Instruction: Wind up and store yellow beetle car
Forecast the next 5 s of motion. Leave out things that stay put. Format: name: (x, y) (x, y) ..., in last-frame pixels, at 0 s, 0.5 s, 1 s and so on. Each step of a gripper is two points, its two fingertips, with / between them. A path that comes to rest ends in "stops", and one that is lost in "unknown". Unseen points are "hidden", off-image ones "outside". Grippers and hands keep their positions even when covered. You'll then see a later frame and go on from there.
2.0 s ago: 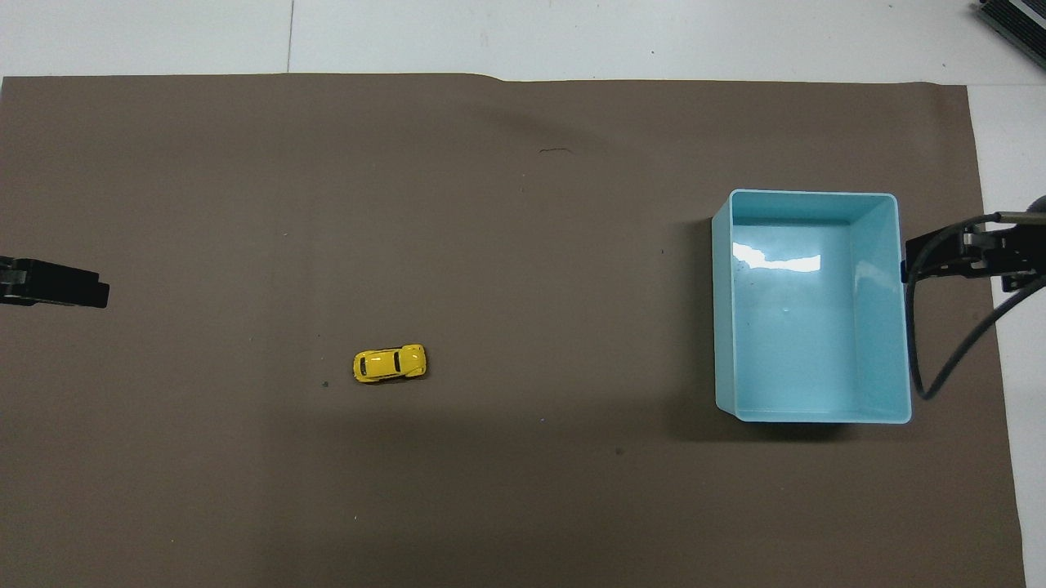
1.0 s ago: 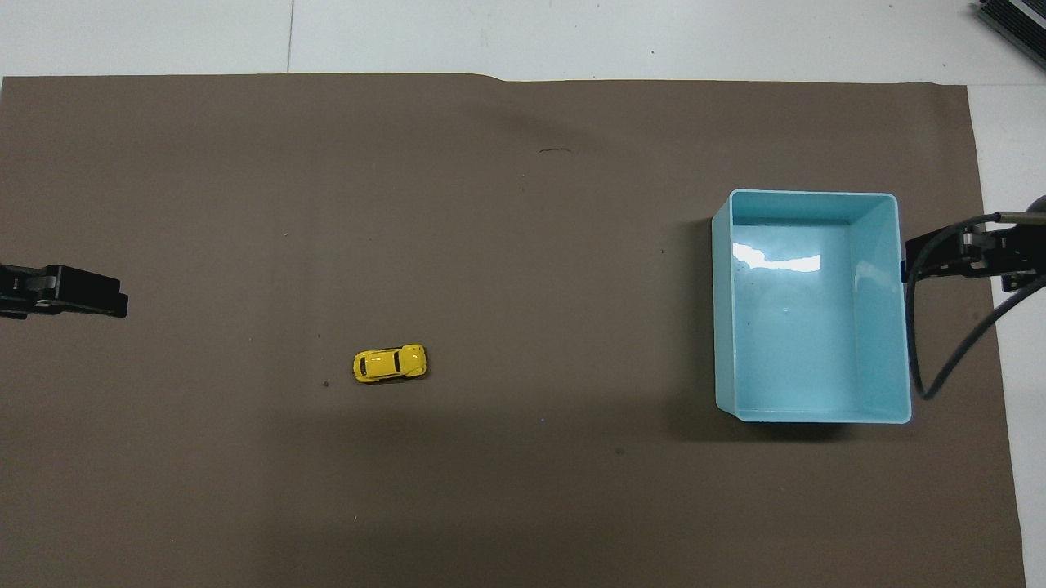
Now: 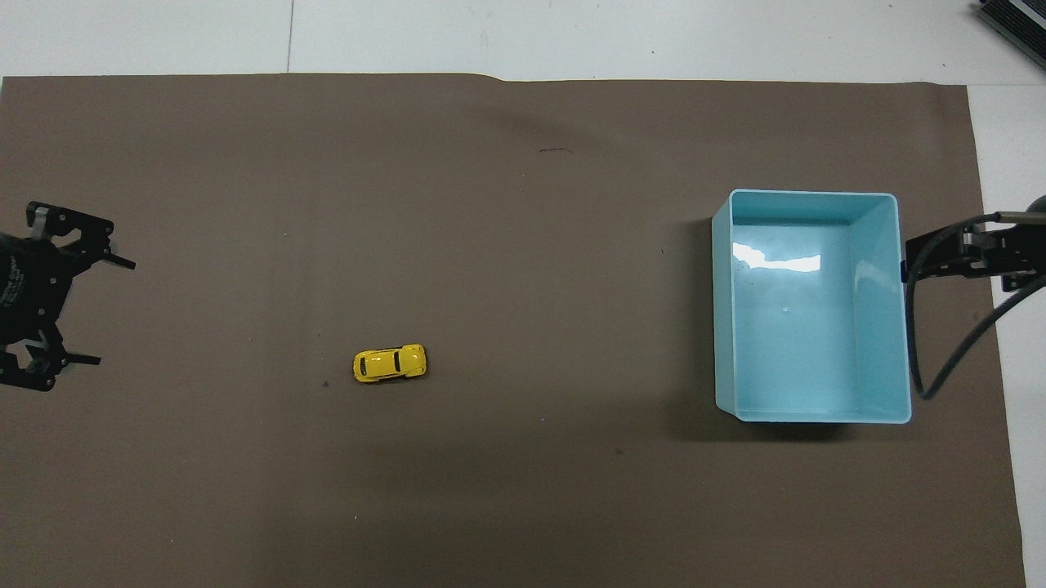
yellow beetle toy car: (391, 363) (391, 363) (391, 363) (391, 363) (391, 363) (391, 363) (390, 358) (381, 356) (342, 356) (309, 356) (360, 351)
robot's left gripper: (120, 266)/(86, 354) (165, 273)/(167, 354) (241, 285)/(260, 356) (308, 298)/(335, 358) (357, 310)/(380, 364) (376, 319)/(395, 374) (384, 336)/(395, 370) (385, 340)/(390, 367) (334, 341)/(339, 368) (302, 340)/(306, 367) (274, 318)/(283, 373)

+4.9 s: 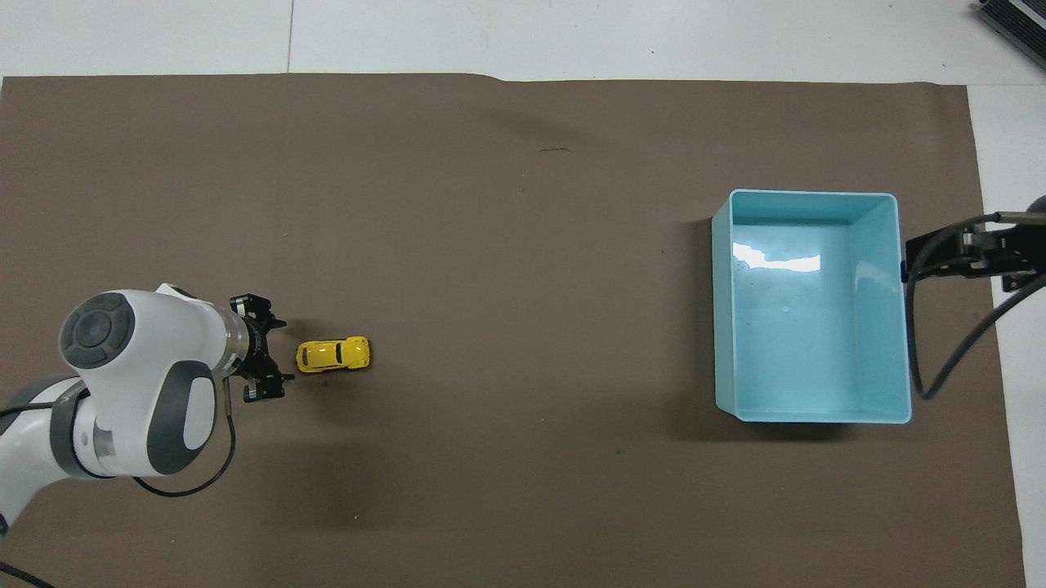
yellow beetle toy car: (333, 354) (513, 334) (649, 313) (667, 310) stops
robot's left gripper: (278, 324)/(286, 373) (267, 290)/(276, 350) (266, 284)/(275, 344) (249, 251)/(262, 314) (194, 187)/(216, 257) (133, 133)/(162, 216) (54, 142)/(80, 237) (72, 194)/(38, 286) (82, 230)/(1, 285) (68, 267)/outside (97, 273)/outside
robot's right gripper: (1005, 280)/(909, 273) (1005, 280)/(909, 273) (1005, 280)/(909, 273) (1000, 271)/(905, 262) (934, 285)/(849, 249) (839, 287)/(779, 229) (748, 284)/(715, 219) (708, 286)/(694, 222) (681, 317)/(674, 258) (672, 337)/(663, 281) (672, 328)/(666, 302)

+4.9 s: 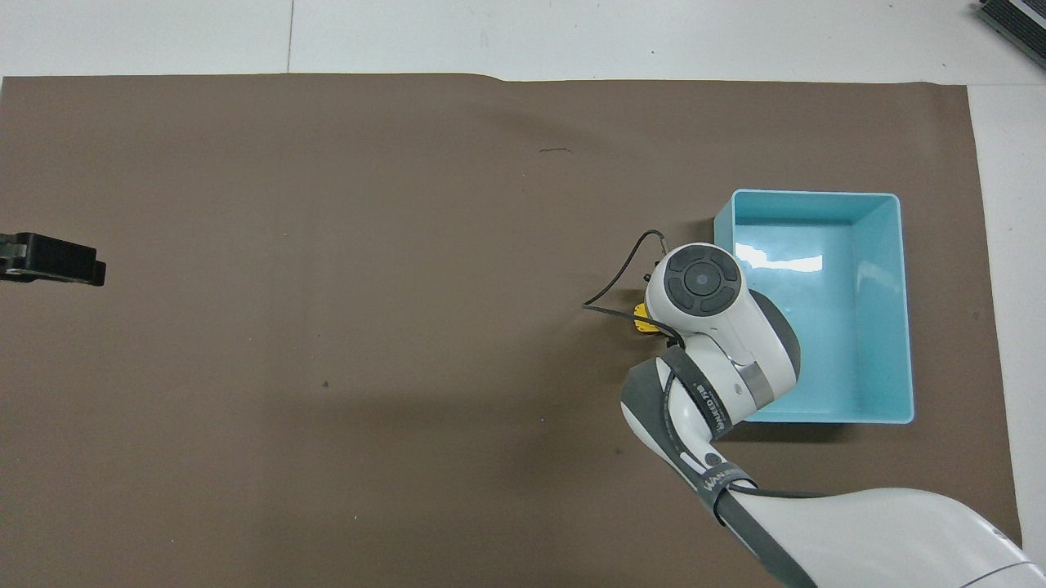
yellow beetle toy car: (670, 317) (672, 309) (674, 302) (702, 299) (796, 293) (831, 299) (845, 300) (824, 313) (809, 319) (805, 327) (802, 331)
robot's left gripper: (91, 273)/outside (118, 276)/(20, 272) (115, 294)/(18, 290) (115, 312)/(20, 310) (120, 303)/(26, 301) stops
robot's right gripper: (672, 332)/(666, 299) (672, 318)/(667, 291) (674, 311)/(665, 281) (705, 306)/(685, 277) (798, 304)/(767, 282) (849, 303)/(813, 295) (857, 303)/(823, 301) (838, 316)/(807, 316) (824, 320)/(795, 320) (817, 333)/(789, 333) (843, 324)/(784, 325)

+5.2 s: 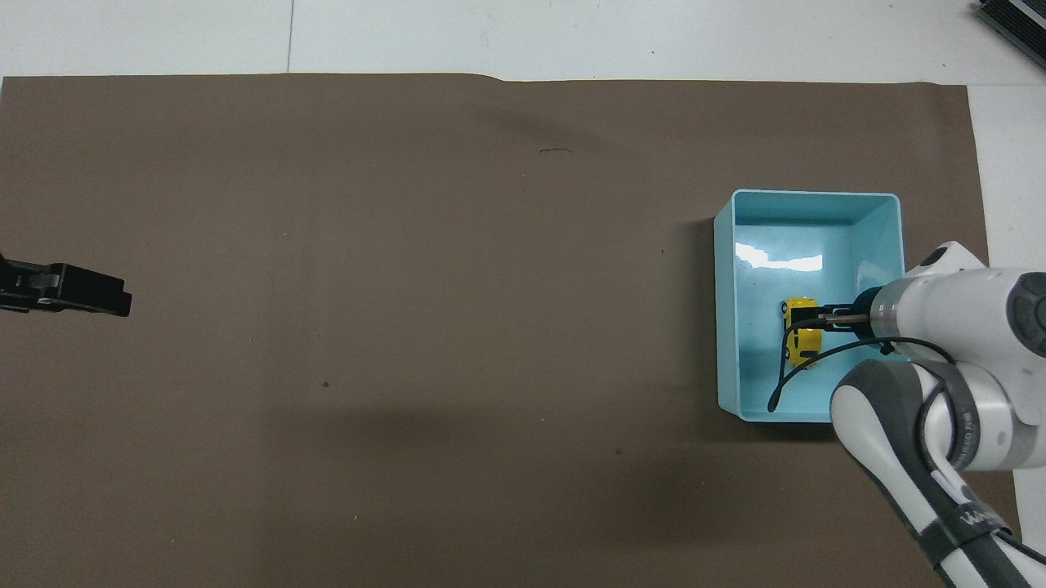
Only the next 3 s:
robot's right gripper: (864, 317)/(801, 317) (936, 309)/(858, 303) (975, 308)/(889, 292) (1007, 302)/(915, 286) (1004, 301)/(913, 285) (994, 271)/(906, 256) (994, 272)/(906, 256)

